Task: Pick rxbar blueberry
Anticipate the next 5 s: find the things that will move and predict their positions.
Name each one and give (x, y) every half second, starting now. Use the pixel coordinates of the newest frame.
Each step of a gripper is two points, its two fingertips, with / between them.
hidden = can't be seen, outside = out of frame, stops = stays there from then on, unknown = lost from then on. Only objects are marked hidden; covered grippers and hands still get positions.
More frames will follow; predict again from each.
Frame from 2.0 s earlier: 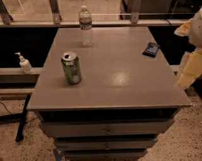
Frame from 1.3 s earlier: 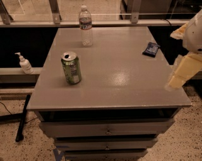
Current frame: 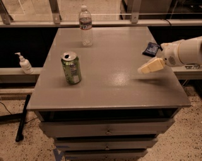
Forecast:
dark blue rxbar blueberry bar: (151, 50) (151, 50) (151, 49) (150, 49) (149, 48) (149, 47) (148, 47) (149, 47) (150, 47) (152, 55) (153, 58)
robot gripper: (140, 71)/(161, 45) (139, 65)/(162, 45) (141, 61)/(161, 46) (145, 57)/(158, 47) (148, 53)/(155, 49) (151, 52)/(154, 50) (151, 52)/(153, 50) (153, 50)/(154, 49) (156, 46)/(157, 44) (166, 18)/(167, 16) (164, 8)/(166, 6)

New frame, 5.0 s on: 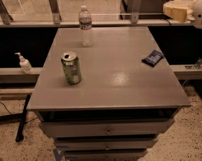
robot gripper: (164, 8)/(166, 6) (153, 21)/(154, 19) (140, 39)/(148, 28) (139, 52)/(156, 30) (138, 61)/(157, 35) (138, 66)/(155, 41) (140, 69)/(157, 45) (142, 69)/(157, 48) (143, 67)/(152, 52) (145, 61)/(151, 51) (146, 54)/(149, 49)

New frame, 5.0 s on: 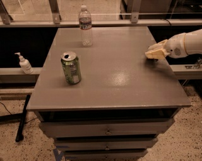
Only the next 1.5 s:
dark blue rxbar blueberry bar: (152, 54) (150, 50) (148, 46) (147, 42)
robot gripper: (146, 54)/(149, 49) (143, 50)/(146, 45) (144, 43)/(145, 39) (145, 37)/(146, 34)

